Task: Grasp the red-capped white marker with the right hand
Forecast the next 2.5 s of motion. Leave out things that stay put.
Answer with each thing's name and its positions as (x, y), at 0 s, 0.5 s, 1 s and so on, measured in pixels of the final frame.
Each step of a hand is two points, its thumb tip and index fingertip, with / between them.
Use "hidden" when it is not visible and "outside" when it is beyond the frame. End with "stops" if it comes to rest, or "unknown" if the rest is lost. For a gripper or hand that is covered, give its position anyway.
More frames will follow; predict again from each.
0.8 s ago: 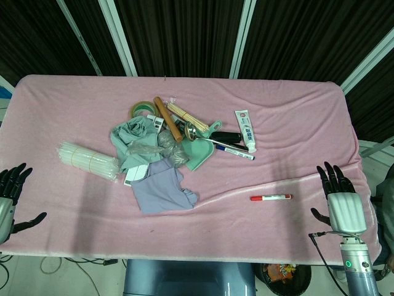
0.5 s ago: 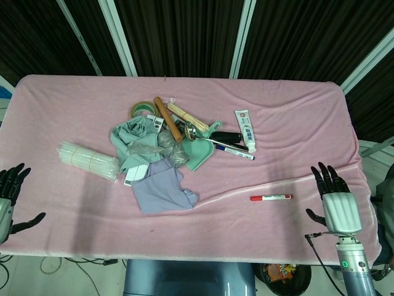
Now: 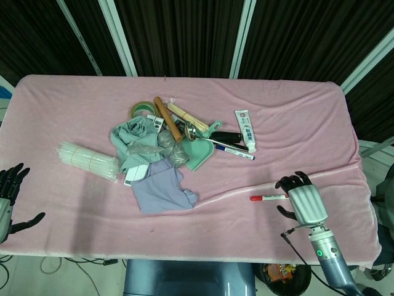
red-capped white marker: (271, 197) (271, 197) (271, 197) (272, 199) (269, 201) (259, 204)
right robot hand: (278, 207)/(276, 187) (268, 202)/(267, 188) (269, 203)/(267, 191) (271, 203)/(271, 196) (268, 203)/(269, 198) (258, 206)/(259, 200)

